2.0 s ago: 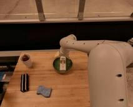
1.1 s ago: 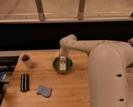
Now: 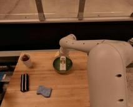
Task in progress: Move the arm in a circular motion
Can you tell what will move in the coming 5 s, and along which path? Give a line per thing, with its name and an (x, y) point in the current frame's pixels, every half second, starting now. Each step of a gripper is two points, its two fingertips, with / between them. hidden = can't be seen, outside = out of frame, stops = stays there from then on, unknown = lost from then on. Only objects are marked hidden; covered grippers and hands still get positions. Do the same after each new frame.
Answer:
robot's right gripper: (55, 58)/(68, 58) (54, 52)/(66, 52) (42, 53)/(54, 50) (34, 61)/(47, 57) (42, 64)/(55, 61) (54, 62)/(67, 60) (53, 58)/(66, 56) (52, 57)/(65, 55) (47, 59)/(59, 56) (45, 59)/(58, 55) (40, 67)/(53, 61)

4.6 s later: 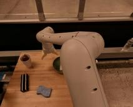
robot's right gripper: (44, 60)/(57, 55) (40, 70)/(53, 63) (46, 74)/(60, 68) (58, 66)/(71, 64) (60, 56)/(73, 55) (48, 54)/(60, 50) (37, 63)/(50, 55) (39, 74)/(53, 65) (46, 71)/(60, 65) (51, 60)/(63, 54) (47, 56)/(59, 50)

